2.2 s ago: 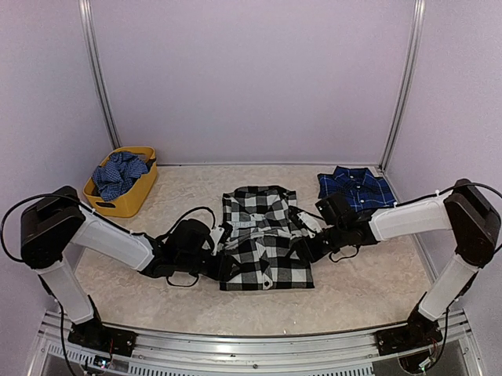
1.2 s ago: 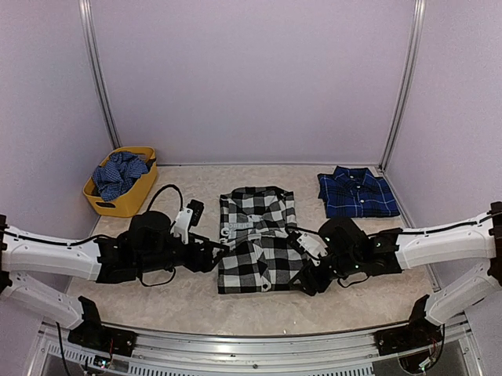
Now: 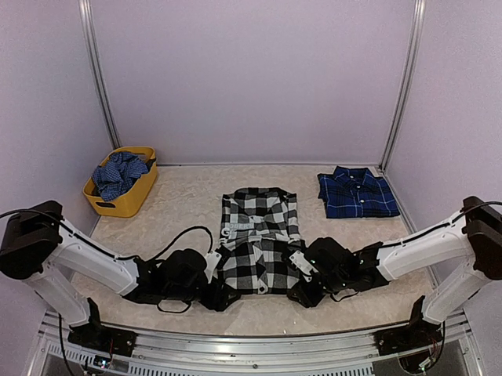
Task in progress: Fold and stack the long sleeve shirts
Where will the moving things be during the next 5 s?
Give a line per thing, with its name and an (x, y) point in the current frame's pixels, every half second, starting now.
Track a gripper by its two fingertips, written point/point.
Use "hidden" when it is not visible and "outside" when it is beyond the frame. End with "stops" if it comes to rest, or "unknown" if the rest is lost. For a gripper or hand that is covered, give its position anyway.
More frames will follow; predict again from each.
black and white checked shirt: (260, 243) (260, 245) (262, 251) (276, 277) (278, 278) (279, 279) (280, 284) (280, 291) (280, 278) stops
robot's left gripper: (223, 286)/(240, 296) (219, 278)/(237, 290) (217, 276)/(235, 290) (237, 301)/(247, 328) (243, 320)/(249, 343) (242, 322)/(246, 338) (247, 335)/(247, 336) (241, 346)/(241, 347) (242, 283)/(242, 284) (252, 271)/(252, 272) (252, 271)/(252, 271)
robot's right gripper: (288, 297)/(299, 287) (283, 302)/(293, 293) (286, 307)/(286, 307) (315, 333)/(315, 333) (321, 330)/(321, 330) (322, 330)/(322, 329) (324, 334)/(324, 334) (322, 345)/(322, 344) (317, 275)/(320, 272) (309, 269)/(325, 257) (303, 281)/(320, 266)

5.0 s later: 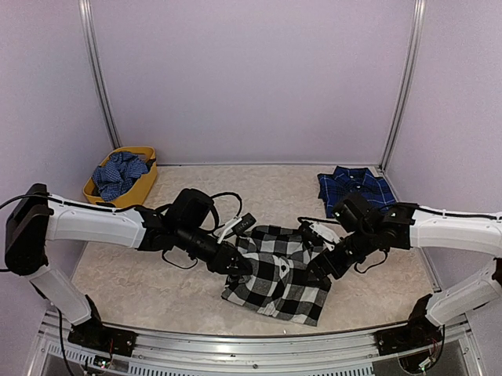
black and white checked shirt: (279, 275) (277, 277) (274, 279) (269, 283) (265, 281) (266, 272) stops
robot's left gripper: (252, 271)/(252, 271) (247, 271)/(247, 271) (233, 277)/(234, 277) (226, 284)/(226, 284) (232, 250)/(233, 250) (244, 242)/(244, 242) (244, 242)/(245, 241) (238, 231)/(244, 230) (228, 218)/(236, 218) (253, 249)/(259, 249) (247, 259)/(253, 260)
robot's right gripper: (302, 281)/(319, 265) (301, 285)/(306, 279) (301, 292)/(301, 292) (296, 309)/(296, 309) (293, 270)/(294, 270) (302, 256)/(308, 257) (305, 250)/(311, 251) (312, 251)/(322, 251) (308, 231)/(318, 228) (293, 266)/(303, 263) (299, 263)/(309, 259)

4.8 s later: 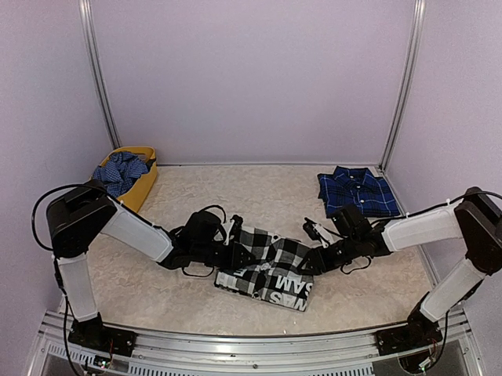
robot's left gripper: (248, 259)/(254, 260) (248, 245)/(255, 246) (250, 241)/(257, 241) (238, 236)/(246, 236) (237, 274)/(244, 276) (228, 285)/(236, 286) (227, 270)/(236, 273) (242, 279)/(252, 283) (245, 288)/(255, 292) (245, 288)/(255, 293) (241, 291)/(252, 296)
robot's right gripper: (298, 269)/(309, 266) (285, 278)/(294, 271) (286, 297)/(295, 291) (287, 301)/(296, 292) (278, 301)/(288, 293) (281, 306)/(292, 297) (278, 238)/(297, 227) (271, 232)/(284, 226) (266, 239)/(275, 235) (267, 246)/(272, 244) (260, 265)/(262, 264)

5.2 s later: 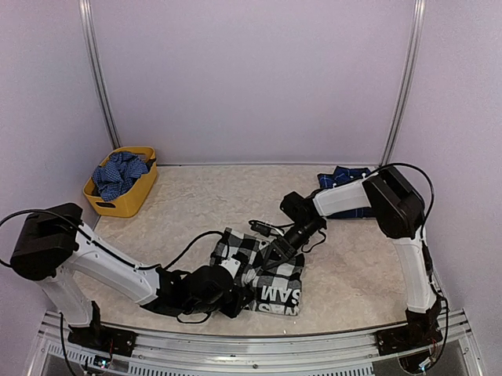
black and white checked shirt: (257, 272) (285, 224) (308, 205) (295, 253) (276, 263) (271, 262) (271, 262) (241, 261) (234, 261) stops
robot's left gripper: (241, 291)/(251, 296) (224, 281)/(240, 289) (181, 235)/(202, 235) (164, 233)/(185, 231) (159, 233)/(181, 230) (175, 247)/(196, 242) (211, 265)/(231, 259) (189, 258)/(213, 248) (171, 269)/(195, 257) (183, 285)/(204, 273) (187, 270)/(201, 262)
robot's right gripper: (263, 269)/(265, 269) (283, 231)/(284, 230) (316, 185)/(318, 183) (277, 252)/(285, 242) (240, 293)/(263, 267) (273, 255)/(304, 241) (293, 272)/(317, 269) (236, 306)/(259, 297) (249, 252)/(275, 242) (257, 236)/(278, 230) (265, 261)/(282, 257)

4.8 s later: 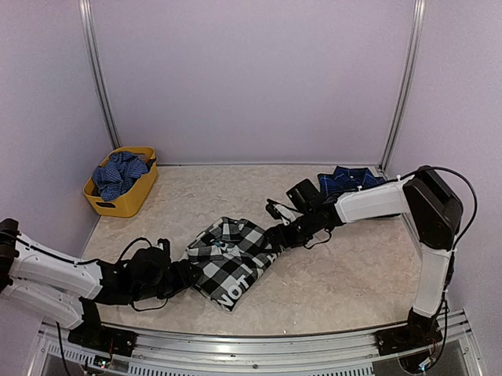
black and white checked shirt: (232, 261) (231, 261) (227, 254) (227, 253) (227, 253) (227, 253) (227, 253) (227, 253) (227, 253) (230, 255) (247, 242)
dark blue plaid shirt: (358, 193) (358, 193) (358, 193) (358, 193) (356, 194) (343, 218) (331, 236) stops
robot's left gripper: (187, 279)/(202, 270) (188, 257)/(202, 250) (186, 225)/(202, 220) (165, 210)/(191, 202) (161, 215)/(186, 206) (156, 228)/(181, 219) (159, 244)/(183, 236) (172, 251)/(191, 243) (178, 256)/(191, 249) (193, 261)/(196, 259) (212, 245)/(212, 245)
robot's right gripper: (261, 250)/(279, 245) (264, 276)/(281, 269) (277, 274)/(300, 265) (324, 194)/(349, 194) (324, 200)/(346, 202) (304, 233)/(327, 233) (288, 240)/(316, 239) (260, 251)/(284, 250) (250, 252)/(268, 254) (254, 256)/(261, 258) (272, 236)/(272, 236)

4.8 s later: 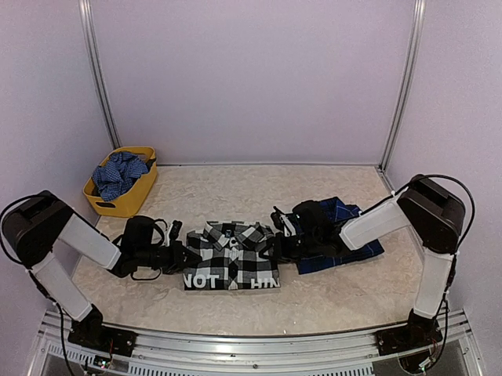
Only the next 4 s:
black and white checked shirt: (231, 257) (268, 220) (323, 212) (333, 225) (336, 230) stops
robot's left gripper: (200, 259)/(201, 259) (231, 218)/(231, 218) (288, 211)/(288, 211) (307, 231)/(307, 231) (303, 240)/(309, 239) (282, 244)/(294, 242) (257, 225)/(275, 223) (222, 216)/(244, 215) (186, 215)/(219, 213)
robot's right gripper: (261, 254)/(261, 254) (295, 214)/(295, 214) (348, 203)/(349, 203) (362, 208)/(362, 208) (363, 221)/(370, 222) (371, 203)/(384, 205) (354, 222)/(366, 224) (339, 243)/(350, 243) (344, 217)/(361, 217)

